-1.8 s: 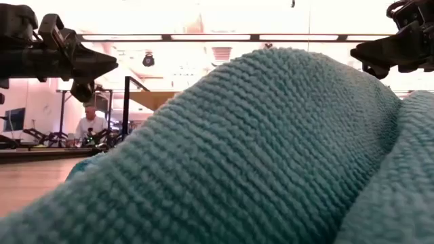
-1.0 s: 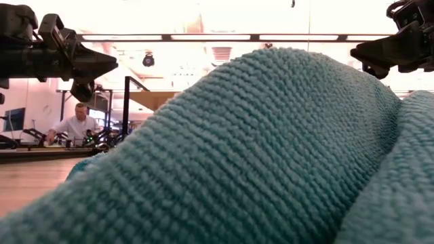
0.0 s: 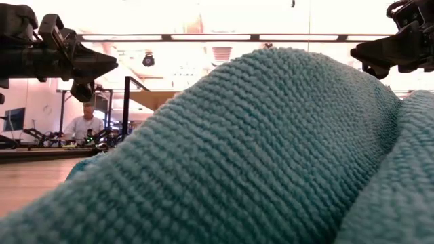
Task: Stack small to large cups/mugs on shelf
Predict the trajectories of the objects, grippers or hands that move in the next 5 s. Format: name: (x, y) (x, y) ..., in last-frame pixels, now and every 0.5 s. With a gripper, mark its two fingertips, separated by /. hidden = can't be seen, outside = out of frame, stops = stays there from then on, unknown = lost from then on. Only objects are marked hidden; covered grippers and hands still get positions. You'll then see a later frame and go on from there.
robot's left gripper: (116, 71)/(115, 68) (116, 71)/(115, 68) (116, 71)/(115, 68) (116, 71)/(115, 68) (118, 74)/(118, 71) (118, 58)/(118, 55) (94, 2)/outside (58, 16)/(57, 11) (30, 46)/(29, 41) (30, 54)/(24, 49) (25, 55)/(18, 51)
robot's right gripper: (356, 51)/(351, 53) (355, 51)/(351, 54) (355, 51)/(351, 53) (356, 50)/(352, 54) (355, 33)/(351, 38) (349, 6)/(345, 12) outside/(320, 5) (302, 10)/(300, 14) (292, 39)/(290, 42) (267, 18)/(266, 21) (232, 31)/(233, 33)

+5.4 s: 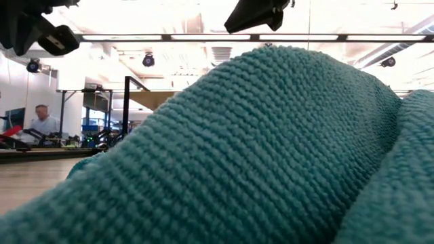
clear plastic cup: hidden hidden hidden hidden hidden hidden hidden hidden hidden (3, 46) (63, 43)
robot's left gripper: (11, 52)/(2, 47) outside outside outside outside outside outside outside outside outside (97, 28)/(97, 28)

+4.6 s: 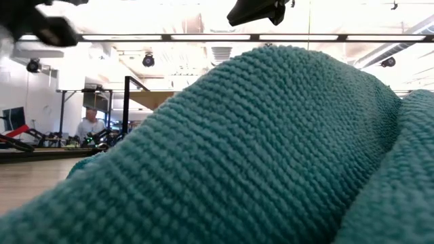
clear plastic cup: (3, 46) (78, 42) (143, 41) (161, 51) (161, 60) (162, 67) (163, 73) stops
robot's left gripper: outside (113, 23)/(113, 23) (140, 37)/(140, 37) (165, 48)/(165, 48) (161, 52)/(161, 52) (161, 63)/(161, 63) (163, 68)/(163, 68) (167, 69)/(166, 68) (170, 61)/(170, 60) (173, 41)/(172, 40) (160, 2)/outside
robot's right gripper: (230, 22)/(231, 24) (229, 20)/(231, 23) (227, 12)/(228, 15) (228, 12)/(229, 15) (227, 16)/(228, 18) (227, 17)/(228, 19) (227, 17)/(228, 19) (227, 17)/(228, 19) (227, 18)/(228, 20) (227, 20)/(228, 23) (236, 24)/(237, 26)

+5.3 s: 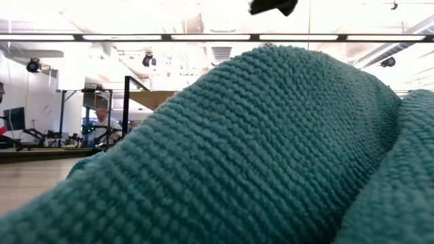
teal towel: (261, 163) (261, 163) (261, 163) (261, 163) (261, 163) (261, 163) (261, 163) (261, 163) (261, 163) (261, 163) (246, 168)
robot's right gripper: (252, 11)/(252, 14) outside/(340, 5) outside outside outside outside outside outside outside outside (417, 99)/(417, 99)

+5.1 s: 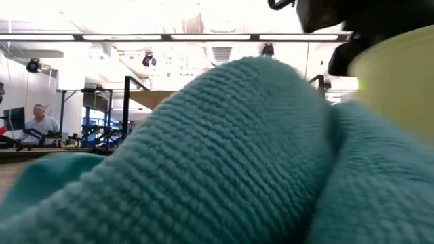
yellow mug: (410, 105) (322, 122) (286, 91) (288, 85) (290, 86) (290, 87) (292, 79) (294, 69) (297, 67) (303, 77) (311, 97)
teal towel: (243, 169) (218, 178) stops
robot's right gripper: (389, 100)/(389, 100) (319, 109)/(319, 109) (289, 84)/(289, 84) (293, 77)/(293, 77) (293, 77)/(293, 77) (293, 77)/(293, 77) (296, 71)/(296, 71) (298, 62)/(298, 62) (298, 58)/(298, 58) (305, 64)/(305, 64) (317, 95)/(317, 95)

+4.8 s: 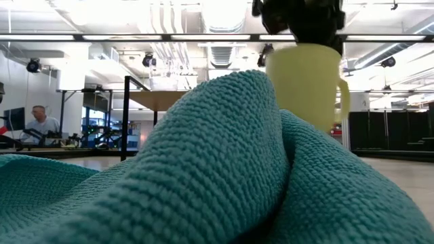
yellow mug: (305, 88) (319, 111) (329, 124) (330, 126) (334, 127) (313, 89) (267, 22) (258, 18) (245, 33) (232, 57) (224, 61)
robot's left gripper: outside outside outside outside outside outside outside outside outside outside (156, 4)/(156, 1)
robot's right gripper: (306, 82)/(306, 82) (323, 103)/(323, 103) (326, 110)/(326, 110) (329, 112)/(329, 112) (333, 118)/(333, 118) (313, 84)/(313, 84) (276, 16)/(276, 16) (268, 13)/(268, 13) (255, 28)/(255, 28) (235, 49)/(235, 49) (233, 57)/(233, 57)

